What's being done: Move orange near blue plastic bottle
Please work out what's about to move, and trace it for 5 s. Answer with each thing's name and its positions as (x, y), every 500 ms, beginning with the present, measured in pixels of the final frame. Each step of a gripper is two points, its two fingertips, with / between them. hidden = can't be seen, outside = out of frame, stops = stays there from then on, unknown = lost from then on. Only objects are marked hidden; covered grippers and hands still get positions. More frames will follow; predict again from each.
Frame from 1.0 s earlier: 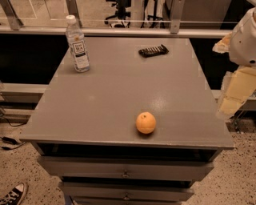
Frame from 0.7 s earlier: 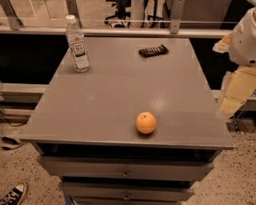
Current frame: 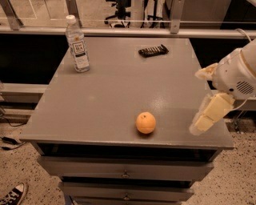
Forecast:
orange: (146, 123) (146, 123) (146, 123) (146, 123) (146, 123) (150, 116) (154, 111) (143, 91) (129, 74) (112, 62) (102, 61)
robot gripper: (196, 75)/(194, 132) (175, 85)/(170, 139) (160, 92)/(154, 147) (150, 102)/(144, 145) (142, 113)/(139, 134) (147, 106)/(143, 125) (150, 100)/(147, 119) (140, 83)/(136, 99) (126, 66)/(122, 80) (110, 56)/(106, 68) (100, 55)/(96, 66)

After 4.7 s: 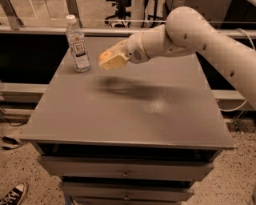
orange: (107, 59) (100, 62) (98, 63) (96, 63) (96, 64) (97, 63) (100, 62) (104, 62) (106, 60) (104, 59) (102, 60)
robot gripper: (104, 53)/(100, 64) (98, 56)/(94, 66) (96, 58)/(91, 67) (94, 58)/(90, 67) (94, 58)/(89, 67) (101, 55)/(88, 72) (109, 52)/(88, 77) (112, 52)/(91, 77) (114, 52)/(94, 77) (118, 53)/(97, 78) (125, 52)/(104, 79)

